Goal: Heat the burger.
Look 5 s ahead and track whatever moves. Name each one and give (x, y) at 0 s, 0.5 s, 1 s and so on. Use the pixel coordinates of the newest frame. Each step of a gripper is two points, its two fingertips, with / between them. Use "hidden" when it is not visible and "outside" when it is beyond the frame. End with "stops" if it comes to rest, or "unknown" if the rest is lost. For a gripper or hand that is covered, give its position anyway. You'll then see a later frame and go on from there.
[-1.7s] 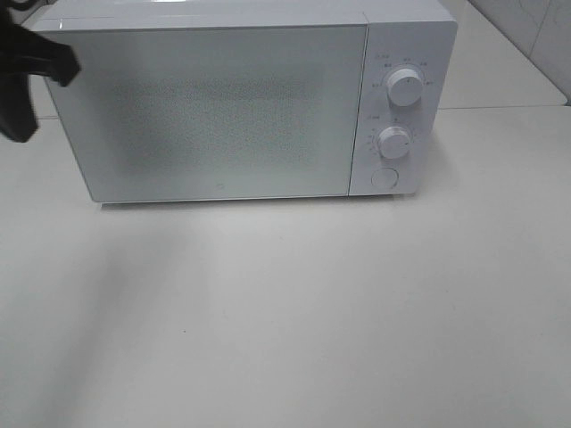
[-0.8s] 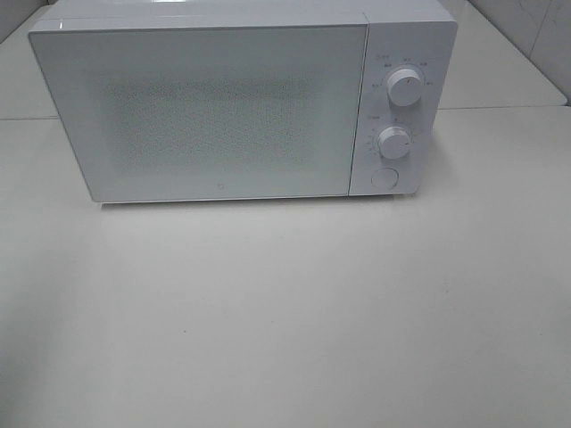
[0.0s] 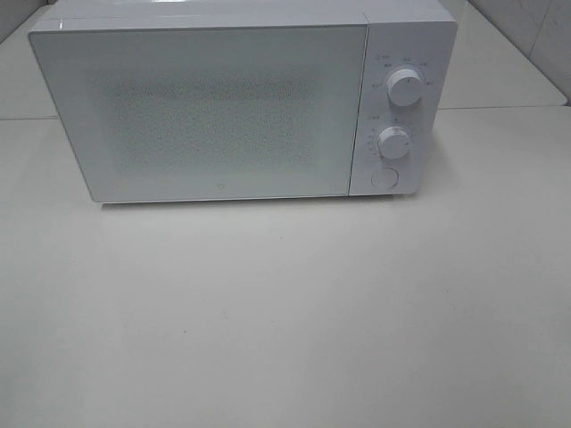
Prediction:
right gripper: outside outside outside outside outside (528, 112)/(552, 91) (452, 140)/(474, 110) (380, 145)/(412, 142) (377, 145)/(411, 149) (376, 137)/(412, 141) (373, 139)/(412, 142)

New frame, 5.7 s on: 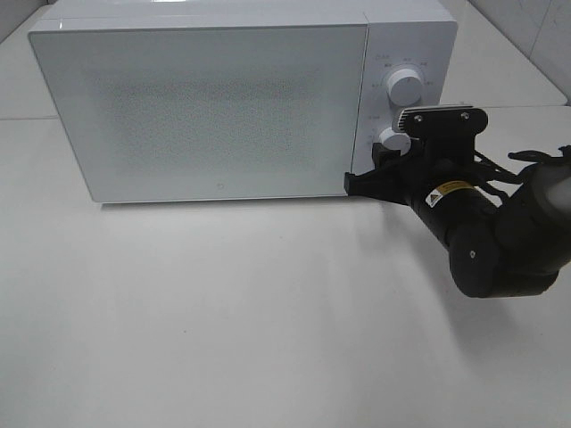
right gripper: (377, 150)/(413, 148) (377, 147)/(411, 149) (379, 138)/(408, 153) (384, 131)/(394, 159) (387, 129)/(386, 162) (387, 128)/(393, 177) (361, 172)/(379, 182) (351, 213)/(377, 196) (391, 237)/(420, 236) (402, 244)/(452, 232) (519, 185)/(551, 178)

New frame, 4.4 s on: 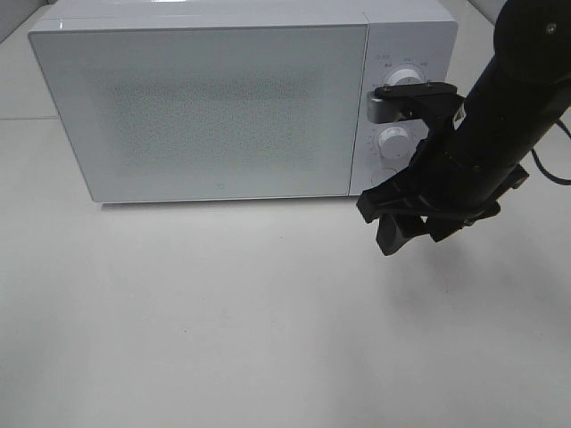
right gripper: (386, 252)/(439, 239) (503, 193)/(538, 185) outside outside outside outside outside outside outside outside outside

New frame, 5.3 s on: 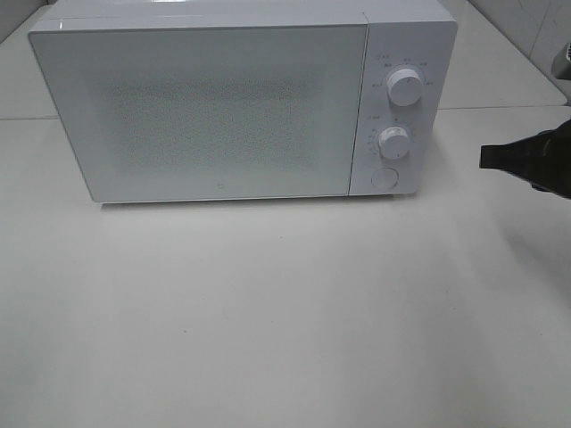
white microwave door: (208, 114) (208, 114) (208, 114) (208, 114) (208, 114) (208, 114) (208, 114) (208, 114) (205, 121) (193, 155) (156, 188)
right gripper: (534, 183)/(539, 178) (448, 191)/(453, 190) (390, 190)/(395, 192) (386, 182)/(389, 186) (382, 174)/(384, 180) (384, 170)/(386, 176) (383, 175)/(385, 181) (377, 176)/(379, 183) stops

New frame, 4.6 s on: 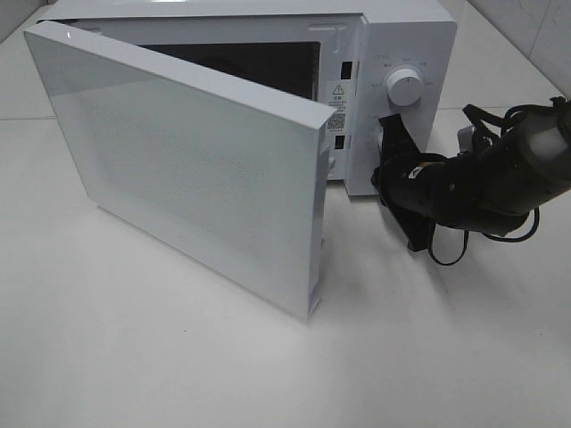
white microwave door: (190, 161) (147, 195) (123, 210) stops
right gripper: (377, 175)/(378, 181) (378, 173)/(380, 180) (384, 174)/(386, 180) (354, 174)/(360, 176) (364, 193)/(371, 193) (426, 242)/(438, 241) (409, 267)/(436, 261) (325, 254)/(359, 247) (261, 203)/(292, 200) (239, 182)/(271, 180) (232, 171)/(268, 169)

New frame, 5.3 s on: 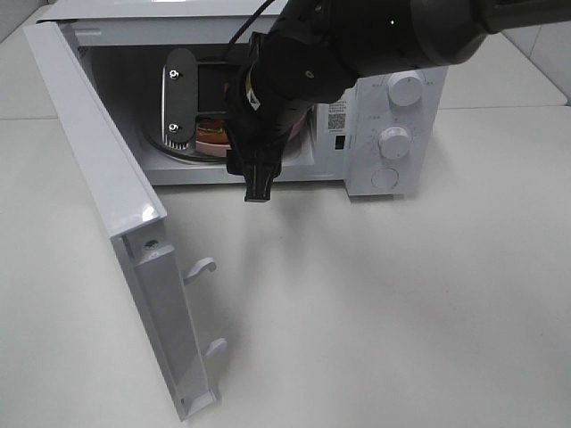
pink plate: (238, 118) (238, 118) (238, 118) (238, 118) (238, 118) (239, 118) (239, 118) (238, 116) (236, 117) (233, 123) (231, 128)
right gripper: (232, 169)/(268, 168) (235, 178)/(269, 176) (226, 184)/(260, 182) (237, 182)/(269, 182) (241, 177)/(272, 177) (240, 167)/(265, 169) (238, 156)/(253, 160) (236, 153)/(248, 158) (238, 155)/(249, 162) (245, 161)/(254, 171) (250, 166)/(259, 177)

